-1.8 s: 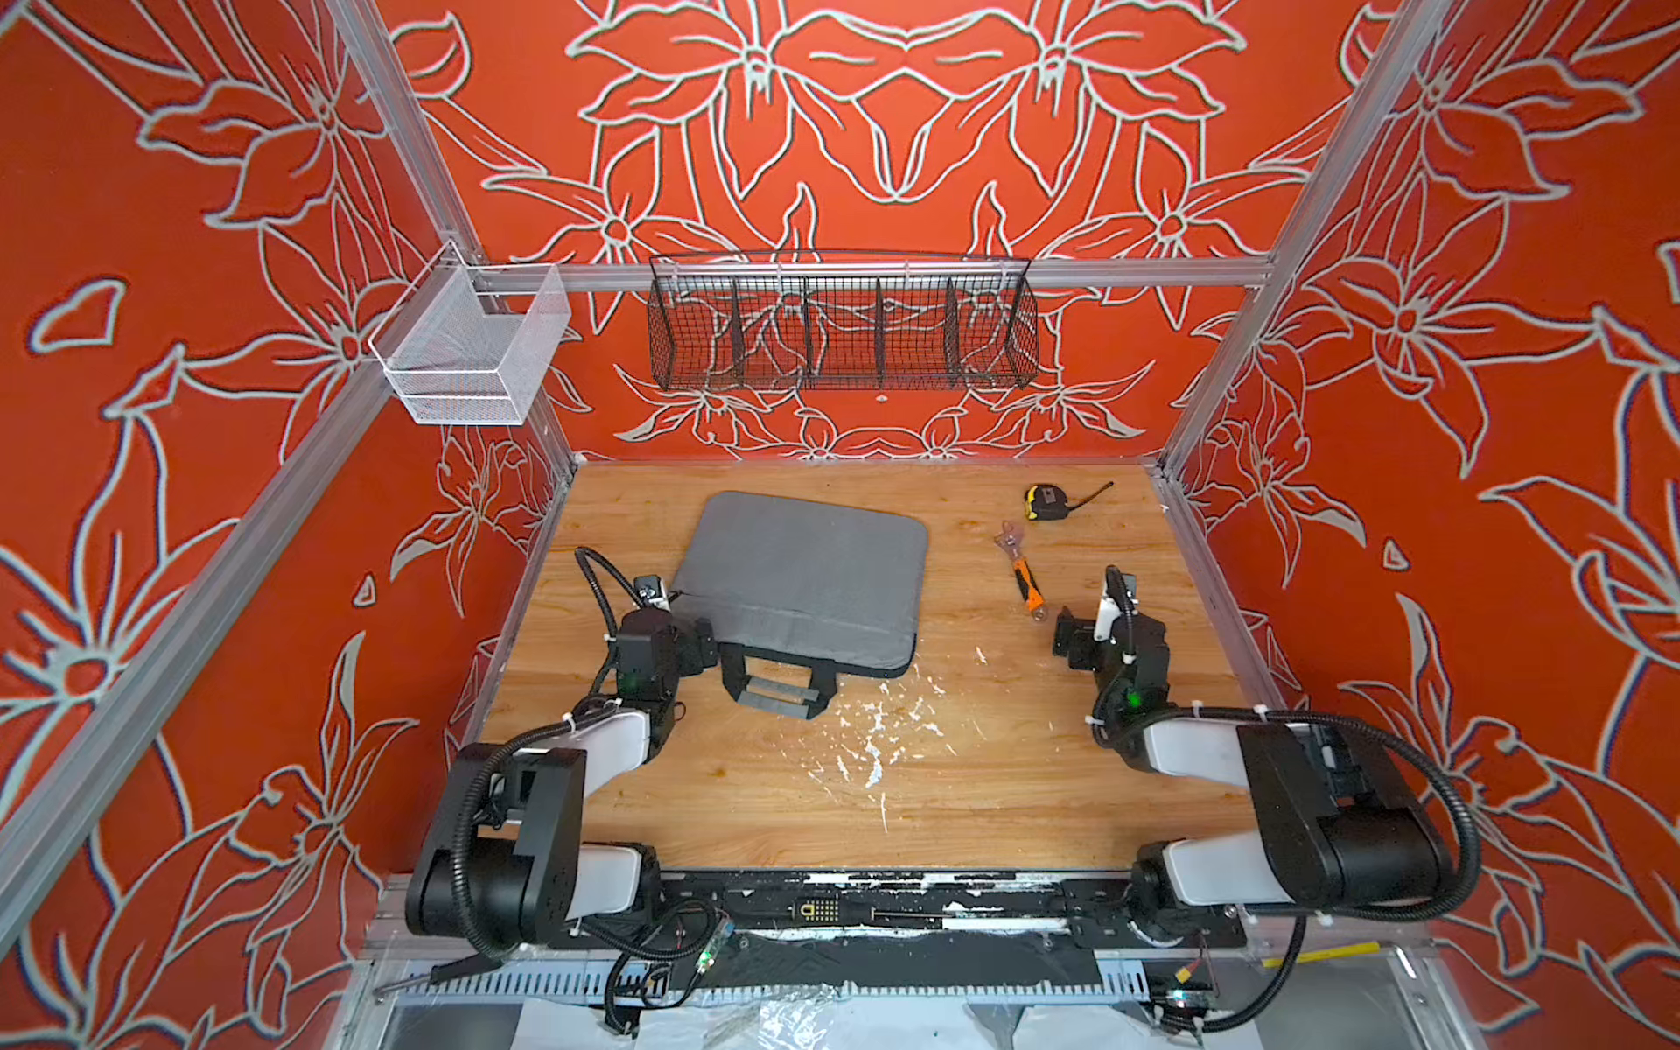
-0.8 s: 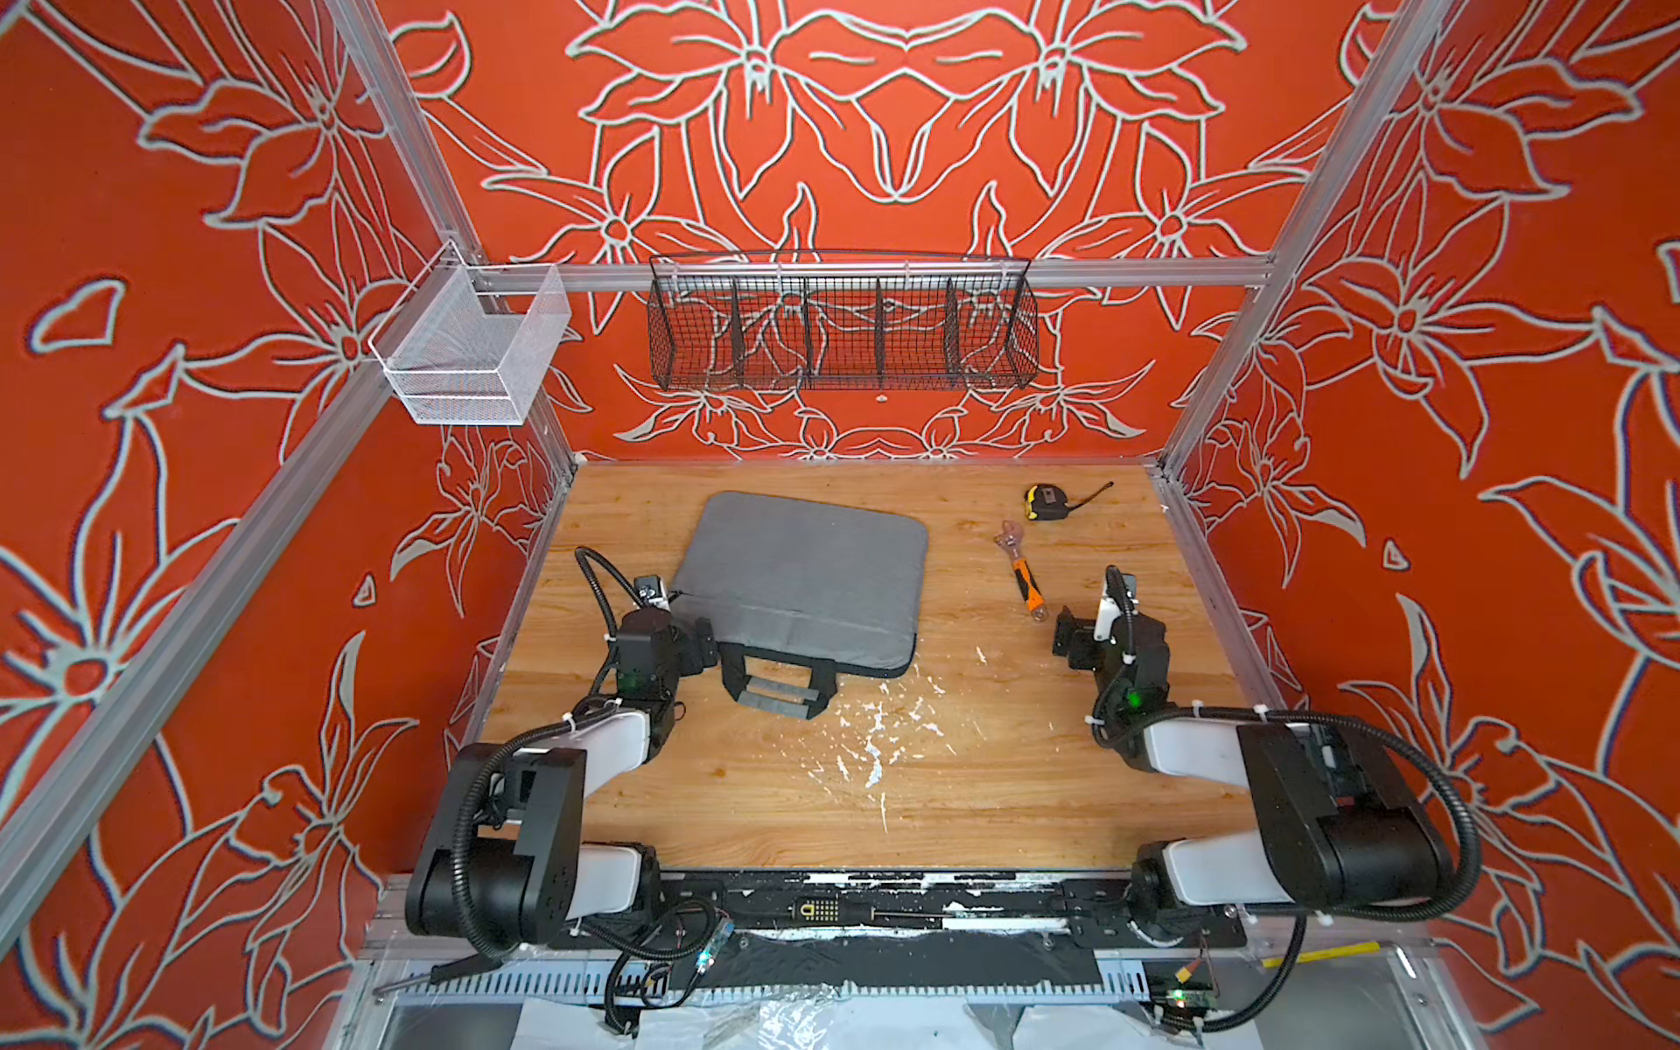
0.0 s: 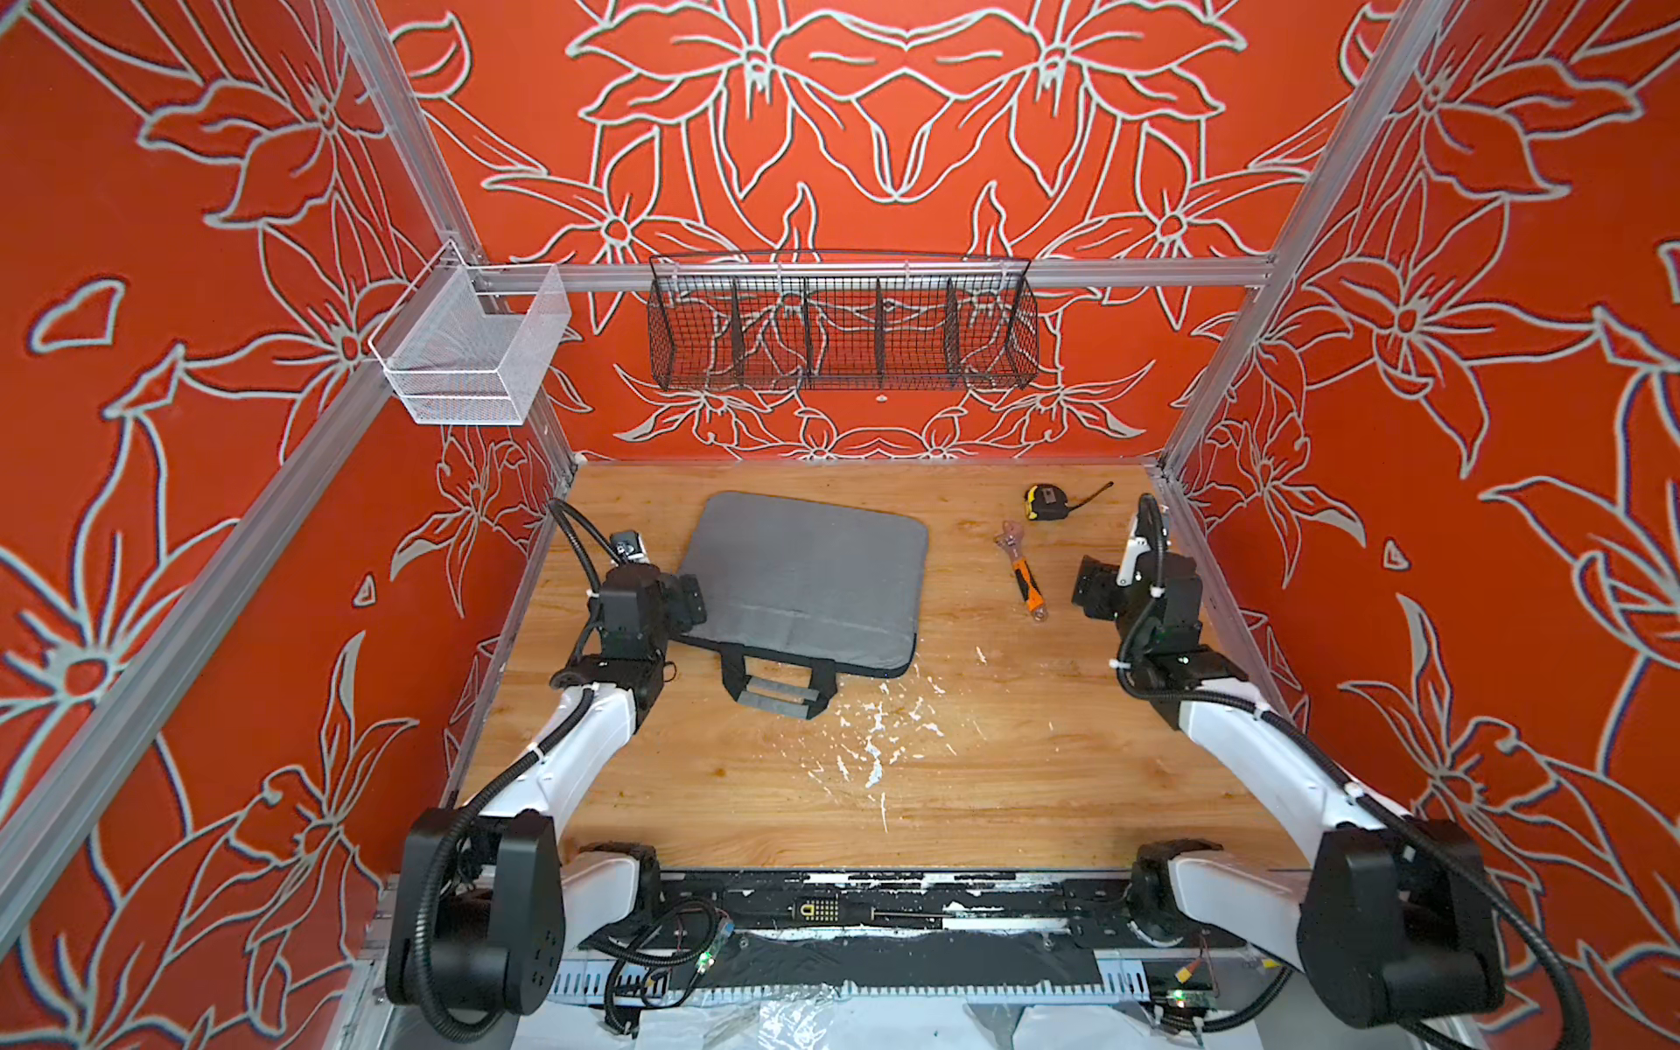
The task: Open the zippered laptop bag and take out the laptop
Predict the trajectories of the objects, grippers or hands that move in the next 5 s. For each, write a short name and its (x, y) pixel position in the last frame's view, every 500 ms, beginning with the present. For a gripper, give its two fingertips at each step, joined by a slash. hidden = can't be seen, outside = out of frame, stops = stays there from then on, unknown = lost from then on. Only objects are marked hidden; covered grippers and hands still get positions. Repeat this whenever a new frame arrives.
grey zippered laptop bag: (798, 585) (798, 585) (798, 585) (794, 579) (791, 573) (801, 575) (801, 575) (802, 575) (805, 587) (809, 618) (776, 635)
left gripper: (693, 585)/(701, 617) (717, 541)/(725, 567) (685, 551)/(693, 572) (710, 611)/(707, 631) (730, 659)/(717, 678) (723, 547)/(708, 571) (734, 480)/(731, 500) (725, 472)/(735, 492) (722, 524)/(732, 543) (741, 612)/(745, 633) (733, 662)/(737, 688)
right gripper: (1084, 564)/(1076, 601) (955, 604)/(955, 640) (861, 661)/(872, 693) (873, 634)/(882, 662) (886, 609)/(893, 633) (842, 637)/(853, 665) (800, 664)/(813, 690) (832, 656)/(842, 674) (872, 649)/(880, 661) (899, 657)/(906, 668) (871, 644)/(879, 655)

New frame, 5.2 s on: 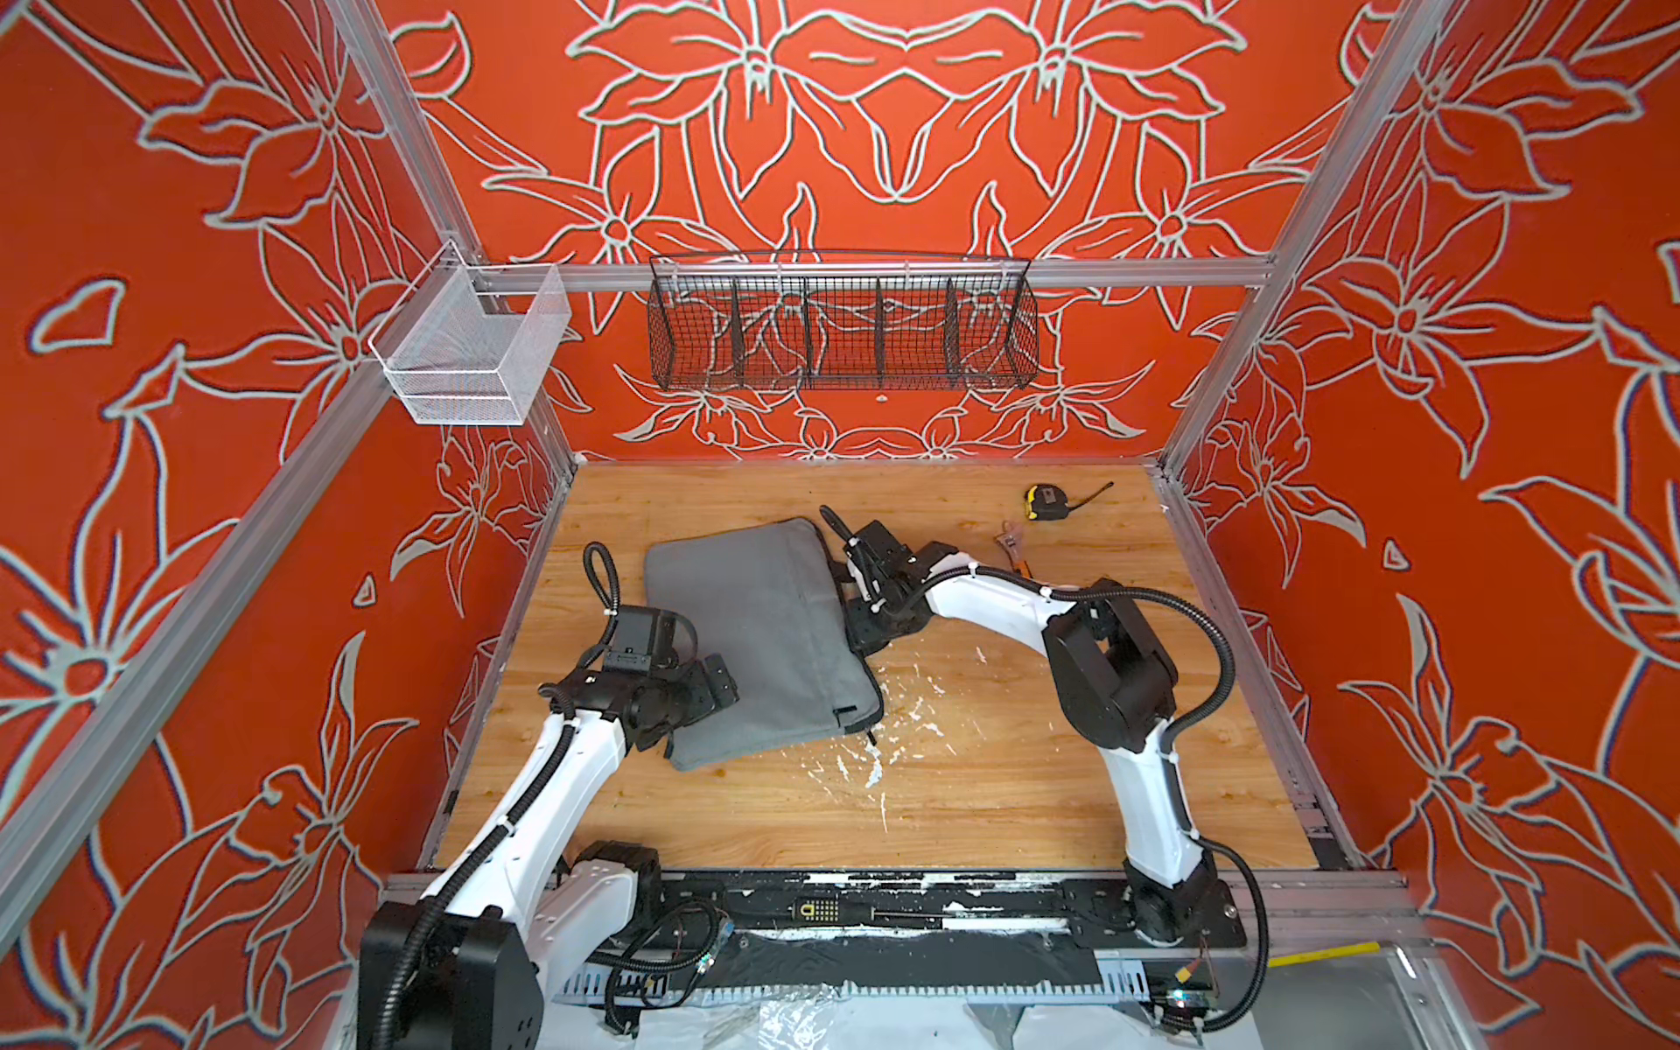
grey zippered laptop bag: (759, 638) (771, 634) (793, 609) (805, 601) stops
left gripper: (725, 672)/(730, 698) (726, 674)/(726, 696) (729, 633)/(729, 654) (725, 613)/(725, 636) (751, 661)/(744, 677) (783, 689)/(775, 704) (785, 695)/(777, 711) (795, 688)/(788, 703) (819, 703)/(812, 720) (842, 724)/(836, 742) (864, 732)/(858, 751)
right gripper: (853, 635)/(861, 646) (880, 657)/(890, 674) (890, 674)/(901, 695) (900, 675)/(913, 698) (876, 733)/(889, 759) (840, 733)/(851, 759) (832, 720)/(843, 741) (824, 709)/(835, 727) (847, 712)/(856, 734) (878, 717)/(886, 744) (890, 719)/(898, 748)

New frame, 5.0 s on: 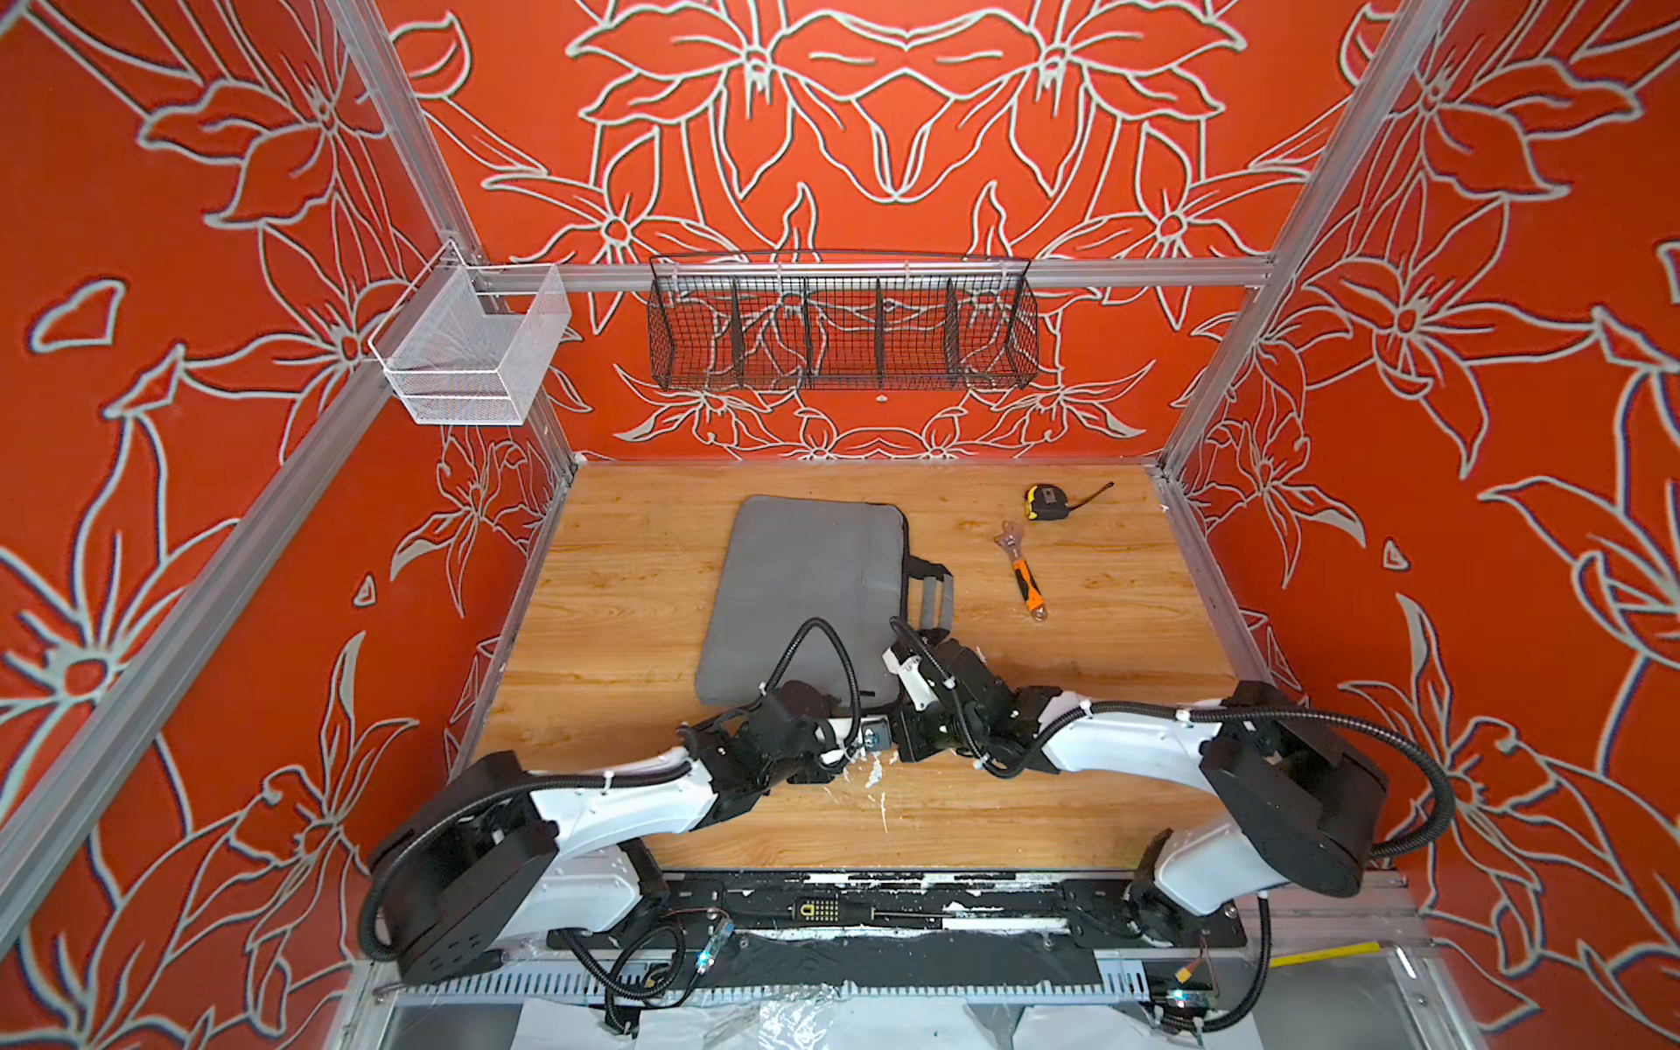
grey zippered laptop bag: (809, 604) (810, 606) (811, 609) (806, 617) (801, 622) (799, 626) (798, 627) (798, 639) (796, 649) stops
left gripper: (864, 732)/(858, 751) (869, 725)/(866, 743) (874, 722)/(872, 740) (858, 735)/(856, 753) (848, 751)/(848, 769) (884, 743)/(884, 762) (903, 735)/(903, 753) (889, 744)/(889, 763) (855, 752)/(857, 770) (835, 761)/(837, 780) (879, 738)/(885, 756)
right gripper: (890, 719)/(898, 748) (897, 721)/(905, 750) (903, 717)/(911, 745) (908, 698)/(919, 730) (913, 682)/(919, 709) (921, 707)/(926, 731) (924, 717)/(929, 740) (917, 717)/(924, 740) (901, 693)/(907, 712) (911, 680)/(916, 696) (900, 680)/(906, 696)

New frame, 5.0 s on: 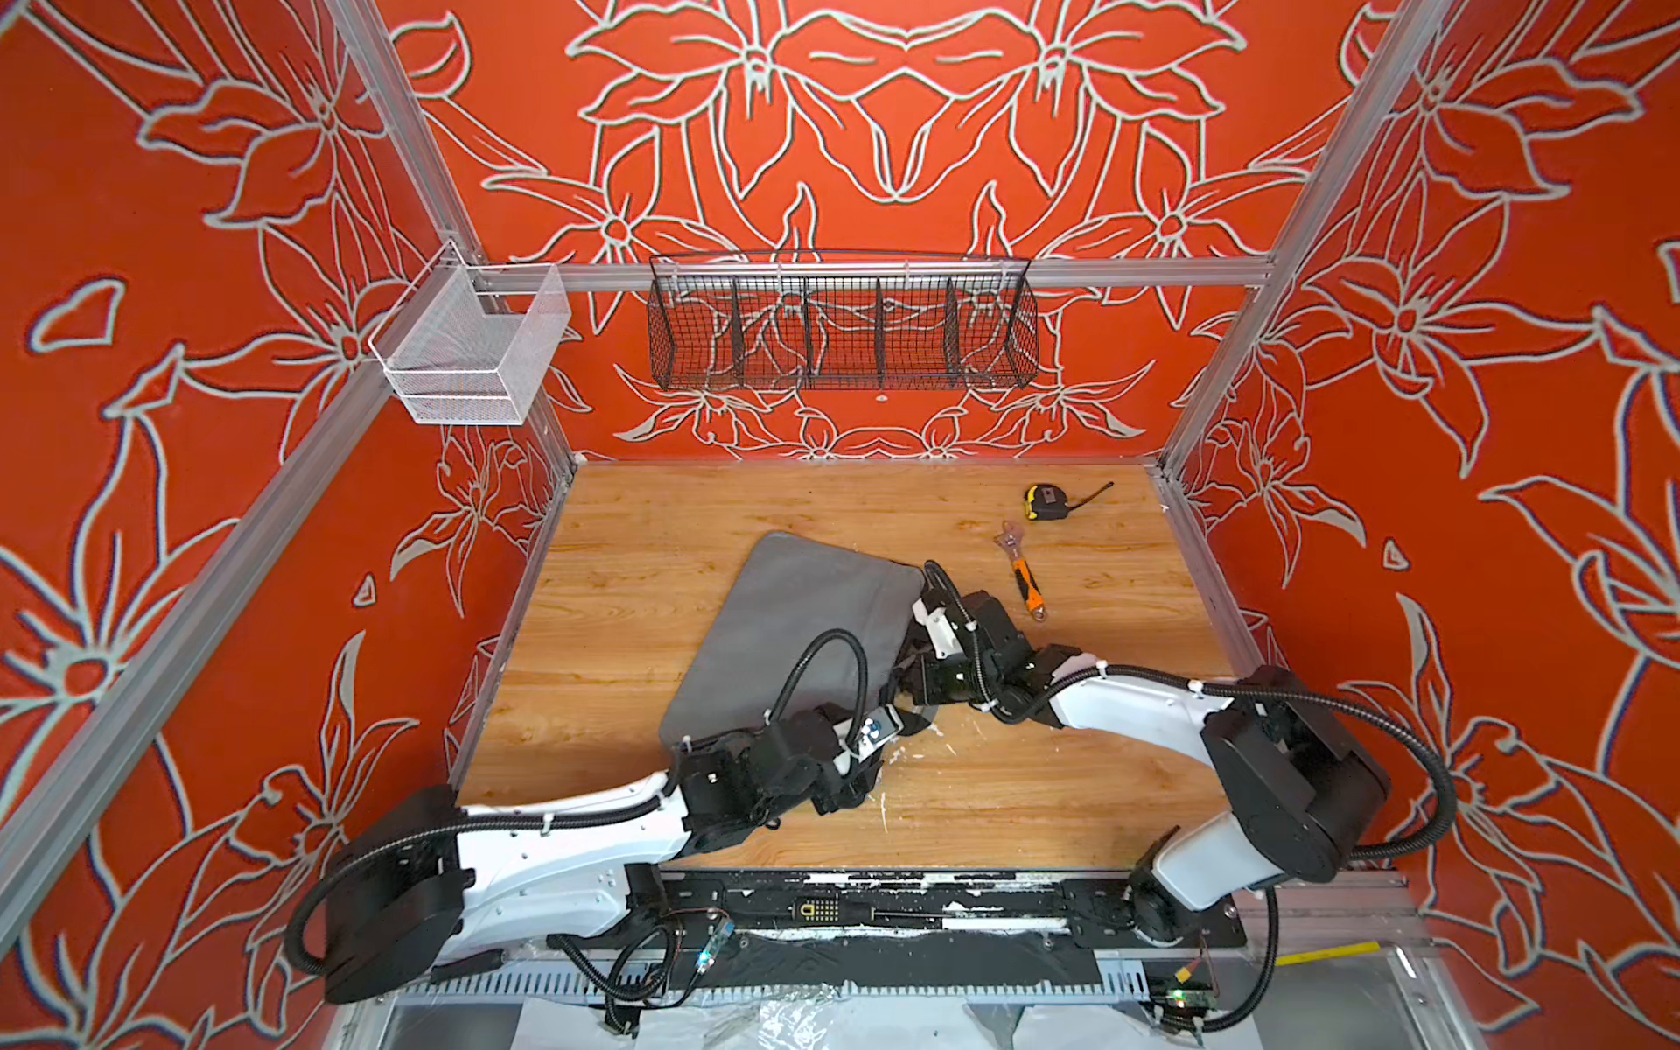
grey zippered laptop bag: (793, 656) (782, 669) (779, 670) (776, 678) (771, 689) (770, 693) (769, 698) (762, 703) (764, 713) (791, 706) (809, 709)
left gripper: (879, 738)/(885, 756) (887, 719)/(895, 735) (874, 721)/(881, 737) (848, 721)/(856, 737) (826, 727)/(834, 743) (821, 727)/(829, 743) (817, 727)/(825, 743) (812, 725)/(820, 741) (802, 734)/(810, 749) (833, 716)/(841, 732) (850, 711)/(858, 727)
right gripper: (900, 680)/(906, 696) (890, 701)/(895, 717) (881, 700)/(886, 716) (876, 691)/(881, 707) (883, 677)/(888, 692) (886, 665)/(891, 680) (889, 653)/(895, 668) (888, 637)/(893, 653) (905, 608)/(911, 621) (907, 584)/(915, 597) (927, 562)/(937, 578)

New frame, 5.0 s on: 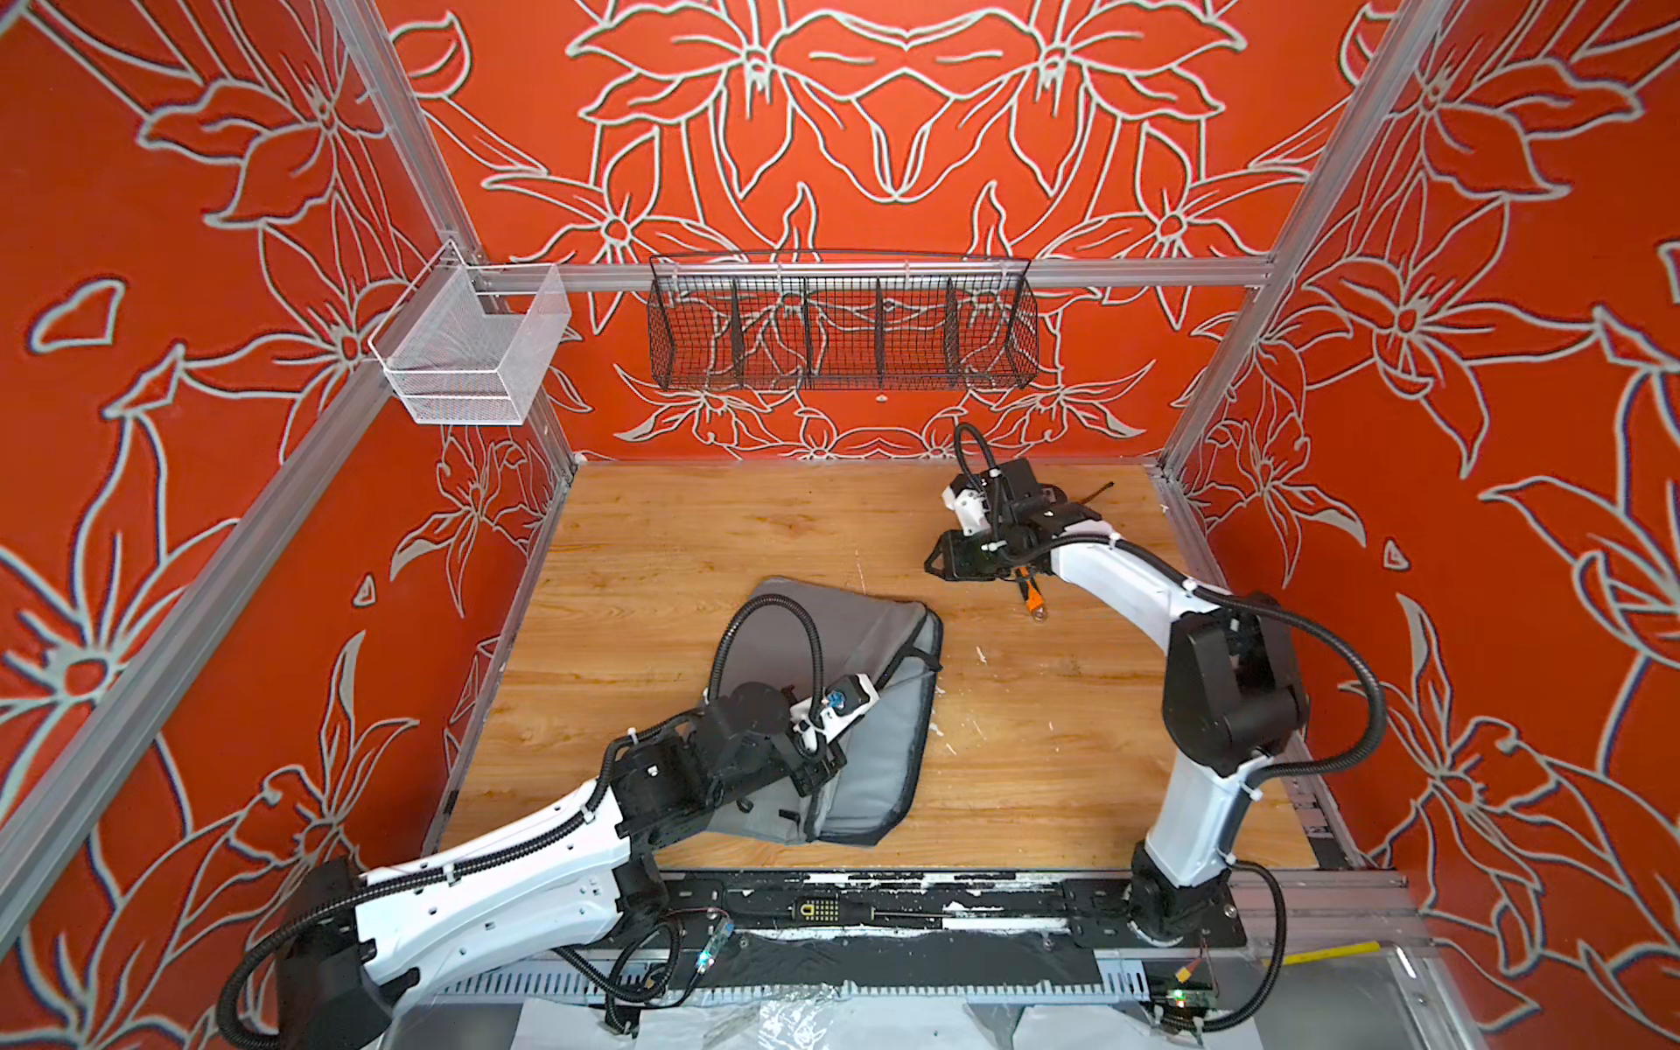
grey zippered laptop bag: (809, 709) (843, 698) (853, 677) (844, 671) (837, 667) (823, 660) (816, 668) (813, 672) (811, 672) (806, 671) (779, 668)
left gripper: (850, 711)/(858, 727) (845, 698)/(853, 714) (858, 664)/(866, 680) (856, 647)/(862, 662) (854, 641)/(859, 657) (848, 645)/(853, 660) (863, 649)/(868, 665) (880, 644)/(886, 659) (886, 645)/(891, 661) (888, 640)/(893, 656) (879, 626)/(882, 642)
right gripper: (927, 562)/(937, 577) (977, 609)/(995, 638) (977, 698)/(995, 730) (920, 690)/(938, 714) (885, 680)/(902, 702) (866, 660)/(878, 678) (877, 666)/(887, 681) (888, 671)/(898, 688) (890, 670)/(900, 688) (887, 668)/(897, 686) (875, 647)/(883, 666)

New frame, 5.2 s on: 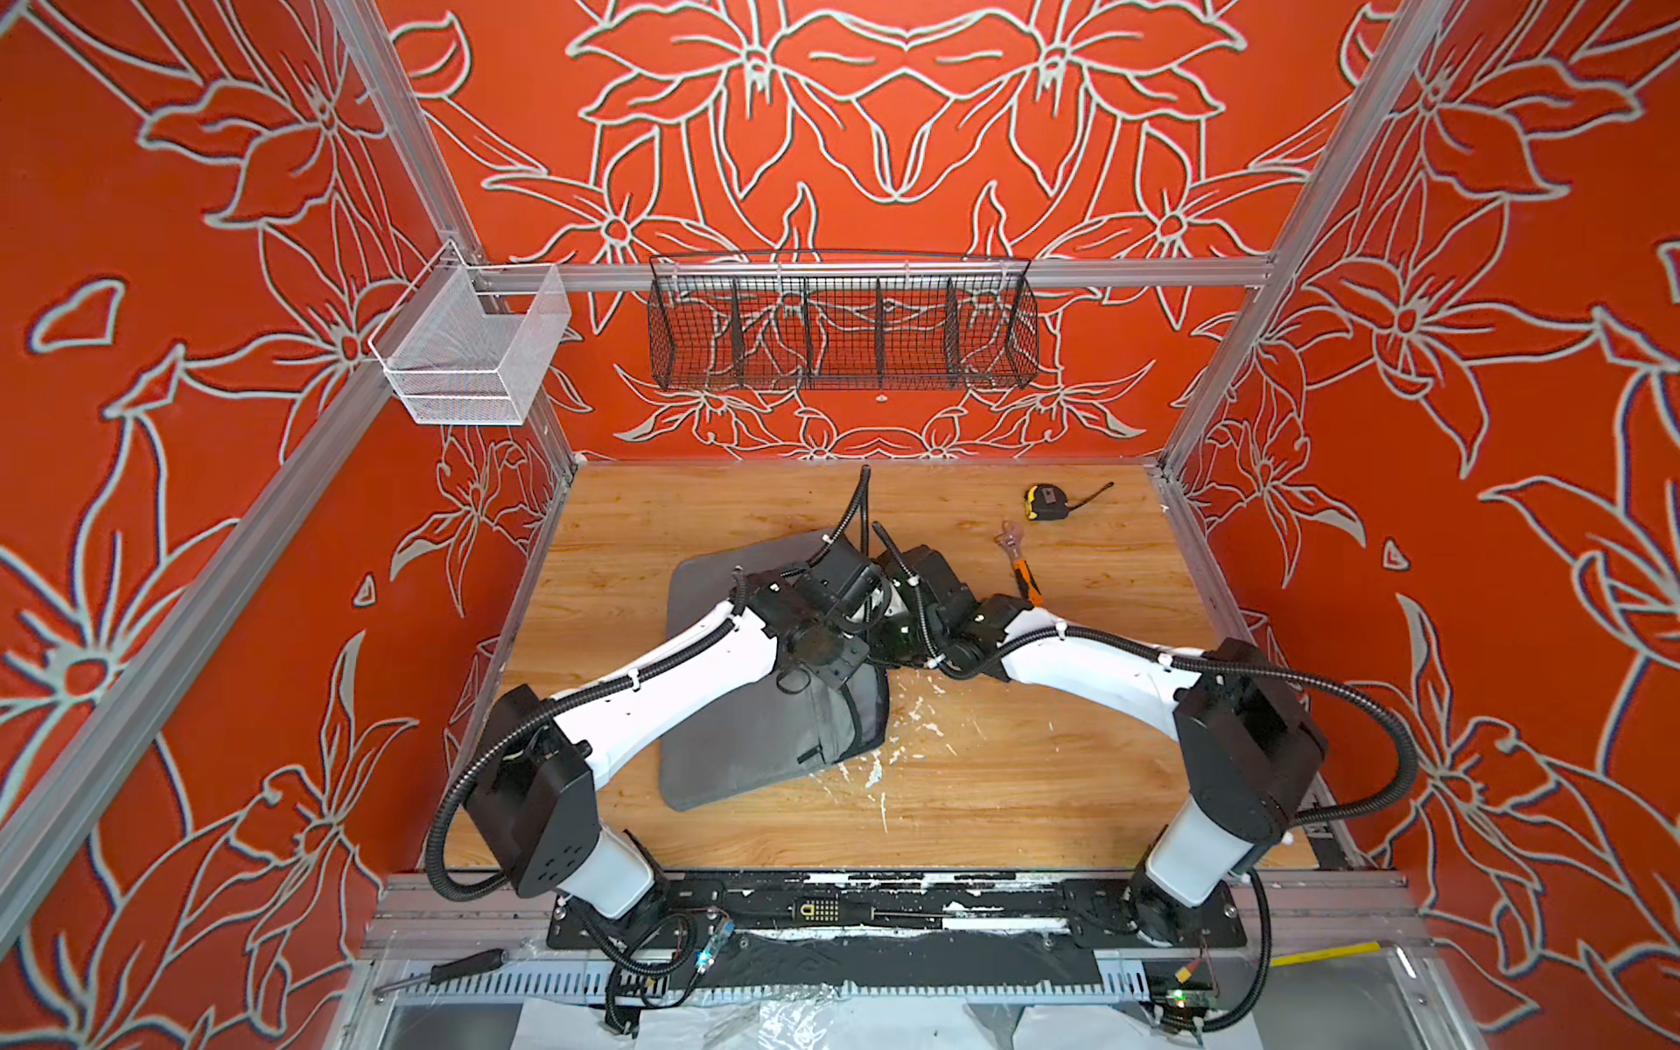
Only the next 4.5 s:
grey zippered laptop bag: (766, 667) (760, 679) (754, 690) (748, 695) (750, 698) (756, 700) stops
silver laptop: hidden hidden (772, 693) (767, 698) (772, 701) (781, 702) (780, 703) (782, 702) (794, 704) (813, 711)
left gripper: (874, 619)/(877, 635) (863, 633)/(866, 649) (852, 643)/(855, 659) stops
right gripper: (869, 638)/(877, 656) (859, 648)/(868, 665) (847, 662)/(859, 678) (840, 681)/(856, 696) (847, 682)/(866, 698) (857, 686)/(875, 702) (852, 686)/(868, 702) (854, 677)/(868, 693) (872, 688)/(887, 704) (902, 718)/(923, 734)

